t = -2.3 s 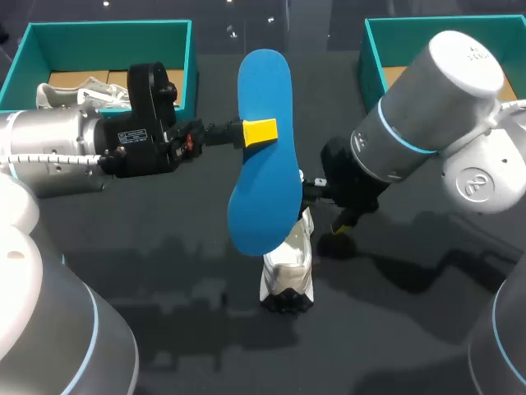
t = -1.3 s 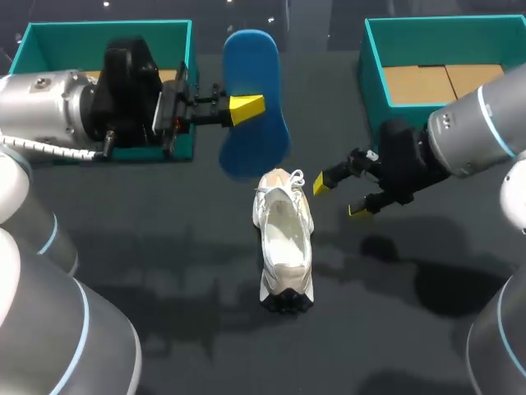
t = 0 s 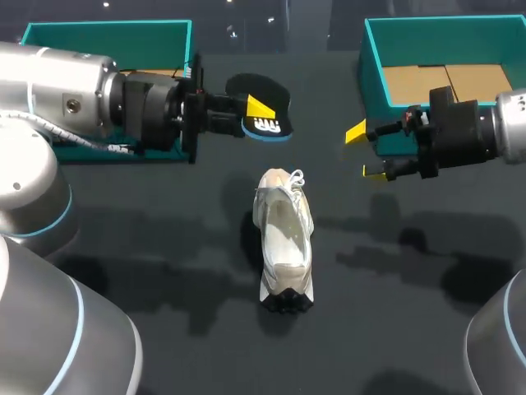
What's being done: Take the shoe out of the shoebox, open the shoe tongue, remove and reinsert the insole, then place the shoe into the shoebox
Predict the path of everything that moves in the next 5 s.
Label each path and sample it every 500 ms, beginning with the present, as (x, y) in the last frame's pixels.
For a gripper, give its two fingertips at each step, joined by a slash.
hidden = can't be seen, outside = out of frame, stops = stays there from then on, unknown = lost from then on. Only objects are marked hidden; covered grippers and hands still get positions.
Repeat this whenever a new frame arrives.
black and blue insole: (260, 107) (260, 125) (259, 130) (261, 143) (264, 153) (272, 152) (283, 148) (294, 141) (298, 142) stops
robot's left gripper: (273, 120)/(273, 123) (273, 143)/(273, 146) (272, 145)/(272, 148) (268, 163)/(268, 165) (275, 175)/(275, 177) (285, 173)/(285, 175) (290, 167)/(290, 169) (307, 162)/(307, 164) (312, 163)/(312, 165) (312, 165)/(312, 167) (313, 168)/(313, 169)
robot's right gripper: (345, 141)/(361, 171) (348, 131)/(358, 162) (347, 130)/(356, 162) (343, 123)/(349, 156) (322, 130)/(328, 163) (307, 130)/(313, 163) (301, 130)/(306, 164) (287, 136)/(291, 160) (284, 140)/(286, 153) (286, 144)/(287, 151) (288, 147)/(288, 149)

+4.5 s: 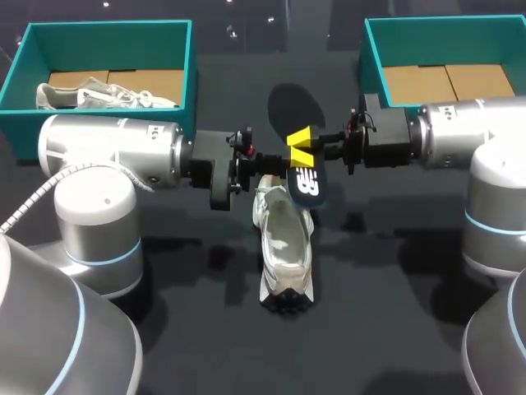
black and blue insole: (298, 144) (300, 142) (302, 144) (306, 154) stops
robot's left gripper: (312, 165)/(312, 167) (313, 168)/(313, 169) (303, 151)/(301, 170) (255, 126)/(246, 161) (246, 113)/(235, 146) (266, 82)/(239, 113) (281, 71)/(241, 96) (310, 60)/(262, 79) (333, 52)/(277, 63) (341, 62)/(284, 63) (347, 68)/(289, 67)
robot's right gripper: (286, 144)/(287, 151) (288, 147)/(288, 149) (291, 149)/(291, 151) (294, 159)/(294, 161) stops

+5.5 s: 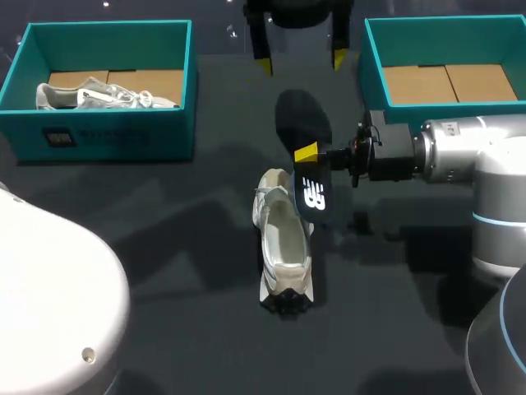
black and blue insole: (306, 154) (306, 154) (306, 154) (306, 154) (306, 154) (306, 154) (302, 155) (297, 157) (291, 159) (285, 161) (285, 163)
robot's left gripper: (329, 67)/(272, 74) (297, 85)/(244, 96) (271, 102)/(225, 119) (252, 102)/(218, 127) (248, 106)/(222, 134) (243, 113)/(225, 144) (261, 119)/(247, 155) (275, 128)/(267, 157) (282, 137)/(279, 155) (289, 143)/(286, 157) (294, 146)/(291, 158)
robot's right gripper: (294, 159)/(294, 161) (294, 159)/(294, 161) (294, 159)/(294, 161) (294, 159)/(294, 161) (294, 159)/(294, 161) (294, 159)/(294, 161) (292, 157)/(292, 159) (282, 160)/(282, 162) (275, 162)/(275, 164) (272, 164)/(272, 166) (270, 165)/(270, 167)

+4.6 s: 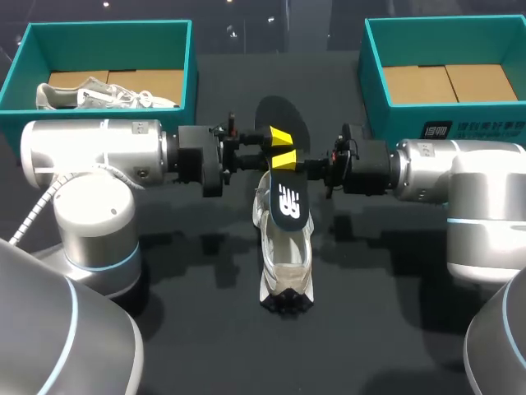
black and blue insole: (284, 161) (285, 164) (282, 167) (270, 172) (248, 182) (240, 185) (255, 206) (269, 227) (280, 238) (290, 244) (294, 247)
robot's left gripper: (290, 143)/(288, 157) (294, 147)/(292, 157) (297, 153)/(296, 155) (283, 157)/(282, 159) (258, 171)/(258, 174) (255, 175)/(254, 178) (267, 203)/(266, 206) (279, 238)/(278, 242) (283, 242)/(282, 246) (300, 249)/(299, 252) (308, 248)/(307, 251)
robot's right gripper: (272, 165)/(271, 166) (270, 166)/(270, 167) (274, 165)/(273, 169) (297, 165)/(295, 185) (333, 164)/(332, 179) (338, 167)/(338, 179) (372, 220)/(373, 207) (375, 254)/(378, 221) (369, 261)/(370, 223) (354, 270)/(350, 229) (338, 273)/(335, 234)

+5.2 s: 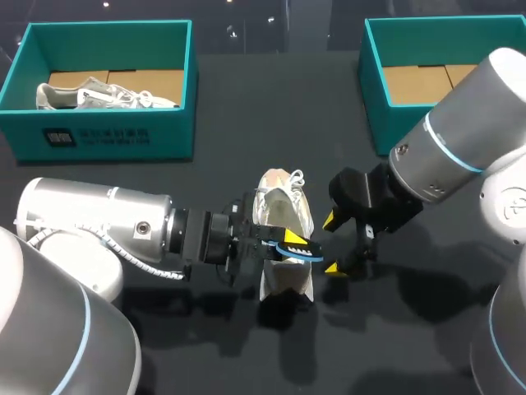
black and blue insole: (293, 248) (282, 244) (283, 249) (283, 251) (284, 257) (285, 262) (286, 264) (288, 263) (289, 261) (290, 255) (291, 251)
robot's left gripper: (305, 248)/(305, 251) (292, 246)/(291, 249) (292, 250)/(292, 254) (293, 254)/(293, 257) (295, 259)/(294, 262) (298, 264)/(297, 267) (300, 264)/(299, 267) (302, 263)/(302, 267) (301, 260)/(301, 263) (302, 254)/(303, 257) (303, 249)/(303, 252)
robot's right gripper: (330, 275)/(328, 236) (317, 277)/(316, 238) (315, 278)/(313, 239) (313, 281)/(312, 242) stops

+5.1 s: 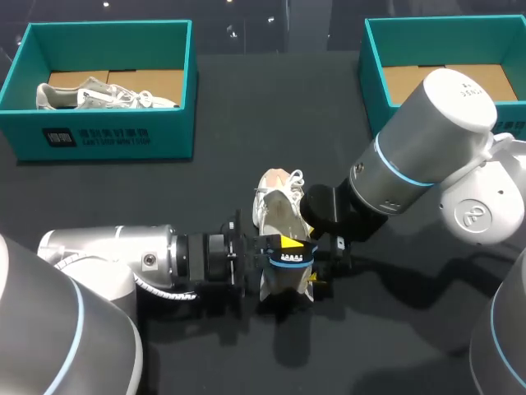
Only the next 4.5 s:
black and blue insole: (291, 251) (290, 250) (290, 248) (289, 245) (288, 242) (290, 241) (289, 237) stops
robot's left gripper: (302, 249)/(302, 252) (300, 249)/(300, 252) (299, 246)/(299, 249) (299, 245)/(299, 248) (297, 240)/(297, 243) (300, 240)/(300, 243) (295, 238)/(295, 240) (299, 236)/(299, 241) (302, 233)/(302, 247) (300, 240)/(300, 248)

